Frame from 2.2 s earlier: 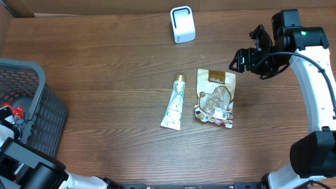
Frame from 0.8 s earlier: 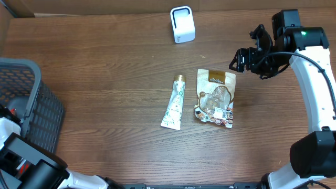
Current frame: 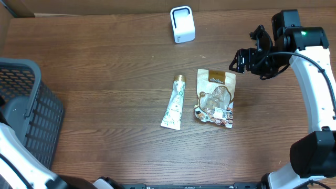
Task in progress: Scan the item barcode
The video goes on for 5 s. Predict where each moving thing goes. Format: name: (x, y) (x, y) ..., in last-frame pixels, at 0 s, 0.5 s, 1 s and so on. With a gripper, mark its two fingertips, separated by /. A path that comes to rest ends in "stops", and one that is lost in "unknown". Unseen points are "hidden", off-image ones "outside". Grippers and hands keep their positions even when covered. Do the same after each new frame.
orange spaghetti packet: hidden (20, 59) (106, 79) (138, 93) (143, 101) stops
robot's left gripper: outside (24, 57)/(26, 57) (111, 77)/(111, 77) (141, 90)/(142, 91) (137, 73)/(163, 77) (50, 55)/(87, 45) outside/(9, 79) outside/(5, 112) outside/(2, 125) outside/(11, 130) outside/(10, 131)

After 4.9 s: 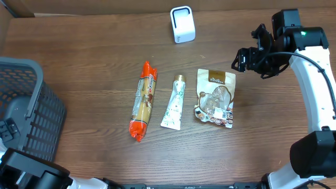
small teal packet: hidden hidden hidden (12, 144) hidden hidden hidden hidden hidden hidden (55, 70)
robot's left gripper: outside/(10, 130) outside/(12, 134) outside/(10, 132) outside/(18, 132) (16, 136)/(16, 136) outside/(4, 134) (6, 168)/(15, 142) (12, 158)/(13, 153) (16, 148)/(16, 147) outside (70, 54)/(71, 54)

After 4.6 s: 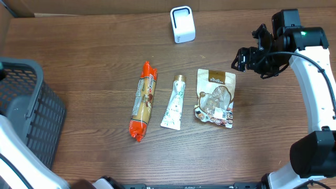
small teal packet: (1, 66) (75, 72) (149, 78) (163, 95) stops
robot's left gripper: outside (102, 59)/(103, 59) (155, 80)/(156, 80) (154, 91)/(177, 91) (146, 58)/(175, 60) (126, 59)/(159, 62) (123, 59)/(156, 63) (125, 59)/(159, 62) stops
robot's right gripper: (232, 67)/(253, 70) (232, 67)/(253, 70) (232, 67)/(253, 70) (232, 67)/(253, 70) (233, 70)/(253, 73) (236, 69)/(258, 72) (243, 68)/(269, 71) (244, 69)/(272, 72) (244, 69)/(272, 72) (236, 74)/(263, 77) (234, 88)/(251, 96)

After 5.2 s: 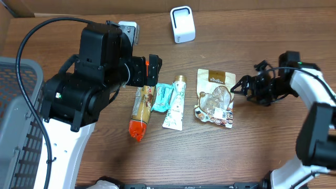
beige and brown food pouch: (215, 98) (215, 98) (213, 98) (207, 96) (213, 86) (219, 83) (218, 83) hidden hidden hidden hidden
robot's left gripper: (125, 59)/(159, 62) (125, 59)/(159, 62) (125, 59)/(159, 62) (126, 56)/(159, 60) (93, 62)/(127, 56) (88, 68)/(121, 57) stops
robot's right gripper: (231, 92)/(245, 99) (226, 95)/(239, 102) (211, 98)/(223, 101) (209, 103)/(209, 103) (215, 93)/(216, 93) (224, 86)/(224, 87) (221, 87)/(222, 87) (227, 62)/(227, 62) (237, 46)/(237, 46) outside (181, 9)/(181, 9)

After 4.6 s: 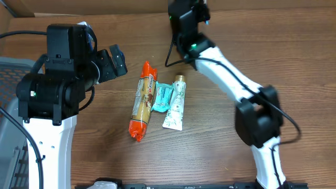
beige and brown food pouch: hidden hidden (189, 1) (179, 1) (168, 2) (173, 4) (186, 20) (230, 61) (267, 83) (269, 91) (269, 91)
robot's right gripper: outside (180, 6)/(180, 6) outside (175, 2)/(175, 2) (173, 3)/(173, 3) outside (194, 20)/(194, 20) (241, 63)/(241, 63) (274, 90)/(274, 90) (259, 73)/(280, 85) (192, 81)/(209, 84)

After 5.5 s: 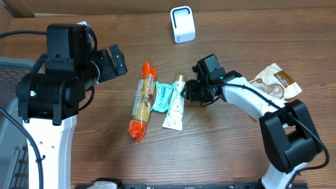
white tube with gold cap: (176, 104) (172, 104) (170, 103) (178, 107) (210, 103) (205, 106) (199, 108) (194, 111) (193, 110) (201, 102) (189, 112)
robot's right gripper: (182, 95)/(191, 97) (173, 98)/(188, 100) (168, 98)/(179, 98) (179, 104)/(182, 104) (211, 103)/(213, 102) (191, 112)/(203, 107) (179, 104)/(198, 98) (188, 107)/(205, 106) (191, 109)/(193, 109) (201, 100)/(203, 100) (178, 113)/(188, 108)

